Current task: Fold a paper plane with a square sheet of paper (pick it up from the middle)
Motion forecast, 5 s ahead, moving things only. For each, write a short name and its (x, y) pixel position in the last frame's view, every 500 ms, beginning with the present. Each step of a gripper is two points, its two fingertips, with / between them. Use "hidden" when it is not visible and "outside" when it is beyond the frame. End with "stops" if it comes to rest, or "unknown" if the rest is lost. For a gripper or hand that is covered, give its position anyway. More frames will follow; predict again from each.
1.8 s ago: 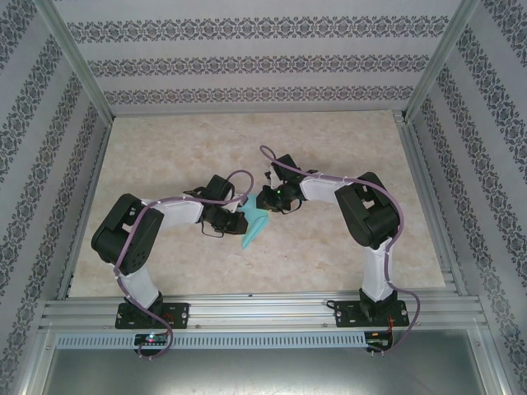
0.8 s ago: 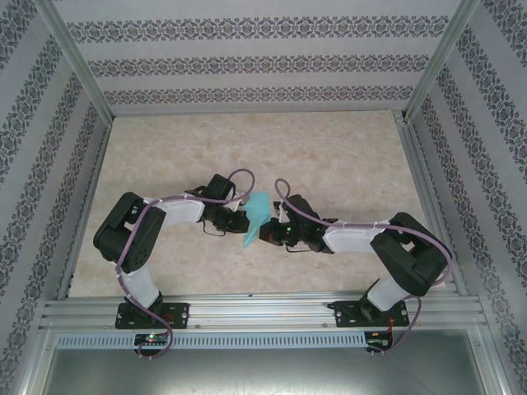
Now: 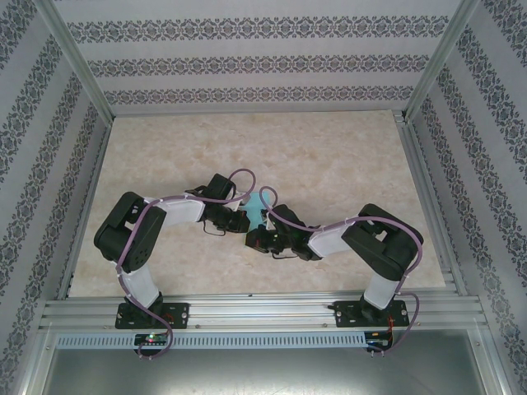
robot's right gripper: (245, 242)/(245, 242) (244, 242)/(245, 243) (247, 239)/(248, 239) (250, 233)/(251, 234) (253, 231)/(254, 232) (259, 227)/(259, 228) (262, 219)/(264, 220) (264, 223)/(266, 223) (265, 214)/(266, 215) (266, 217)/(268, 217) (269, 211)/(270, 212)

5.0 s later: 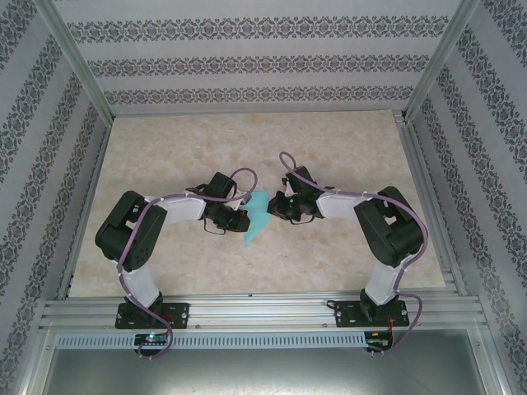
robot's left gripper: (247, 228)/(248, 229) (247, 229)/(248, 229) (247, 229)/(248, 229) (240, 217)/(248, 218) (254, 233)/(257, 233) (251, 240)/(254, 240) (249, 243)/(250, 243) (239, 246)/(241, 246) (249, 235)/(253, 234) (246, 240)/(248, 240) (246, 240)/(248, 239)
robot's right gripper: (269, 211)/(270, 212) (269, 213)/(271, 214) (260, 215)/(261, 216) (261, 218)/(262, 219) (262, 218)/(263, 218) (262, 218)/(264, 218) (263, 219)/(264, 219) (263, 219)/(264, 219) (263, 218)/(265, 219) (264, 215)/(266, 216) (251, 226)/(253, 227)

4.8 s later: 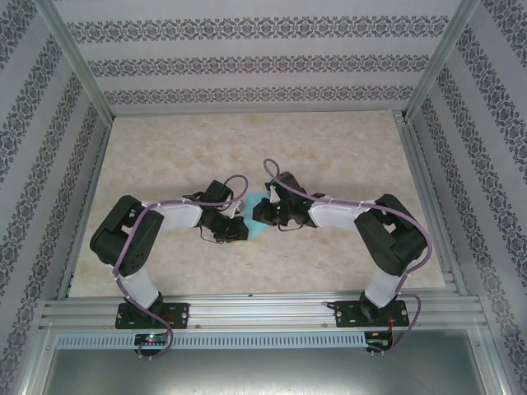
robot's left gripper: (246, 240)/(248, 240) (246, 240)/(247, 239) (246, 240)/(247, 239) (241, 228)/(246, 227) (238, 218)/(243, 217) (239, 218)/(243, 218) (240, 220)/(245, 219) (250, 226)/(252, 226) (245, 227)/(247, 227) stops
robot's right gripper: (254, 217)/(255, 217) (254, 228)/(256, 228) (271, 213)/(272, 214) (280, 201)/(288, 205) (284, 201)/(295, 205) (271, 216)/(281, 221) (265, 216)/(275, 222) (262, 214)/(272, 219) (262, 212)/(271, 217) (264, 216)/(274, 222) (255, 206)/(262, 210)

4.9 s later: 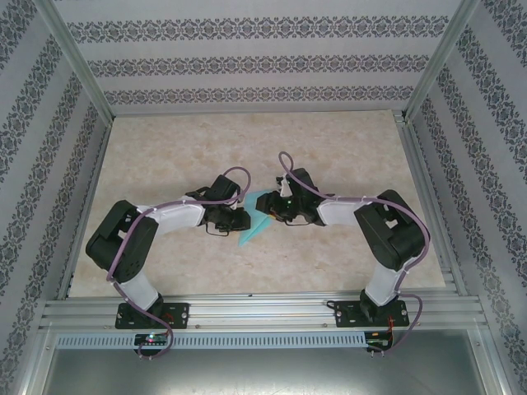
robot's left gripper: (243, 227)/(249, 226) (244, 232)/(257, 236) (241, 229)/(252, 232) (243, 230)/(249, 232) (247, 232)/(249, 232) (254, 230)/(255, 230) (253, 232)/(254, 232) (254, 230)/(255, 230) (253, 231)/(253, 231) stops
robot's right gripper: (256, 207)/(264, 211) (255, 204)/(259, 207) (255, 204)/(259, 207) (256, 204)/(260, 207) (261, 201)/(267, 204) (273, 208)/(280, 212) (265, 214)/(271, 216) (255, 218)/(258, 219) (252, 215)/(255, 216) (253, 217)/(256, 219) (248, 211)/(251, 213)

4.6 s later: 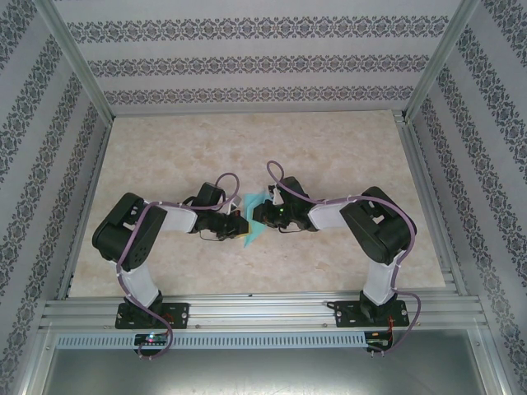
robot's left gripper: (250, 232)/(251, 232) (250, 231)/(250, 231) (249, 231)/(249, 231) (248, 232)/(248, 231) (246, 233)/(246, 233) (245, 233)/(246, 233) (242, 236)/(244, 234) (231, 241)/(233, 240) (243, 229)/(248, 227) (244, 234)/(249, 232) (242, 234)/(247, 233)

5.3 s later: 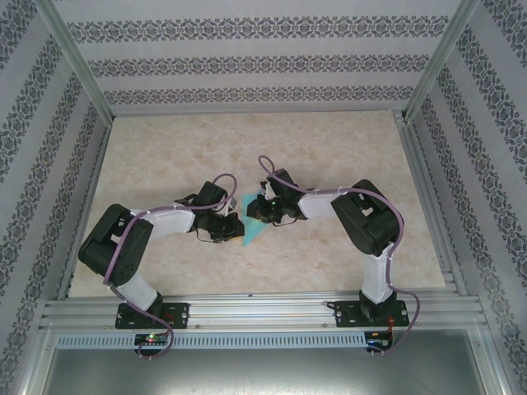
robot's left gripper: (243, 236)/(245, 235) (244, 238)/(244, 238) (245, 242)/(248, 242) (245, 244)/(248, 244) (247, 230)/(251, 229) (254, 230)/(258, 229) (255, 236)/(259, 234) (255, 241)/(258, 239) (253, 250)/(256, 250) (239, 239)/(242, 238) (244, 229)/(248, 228)

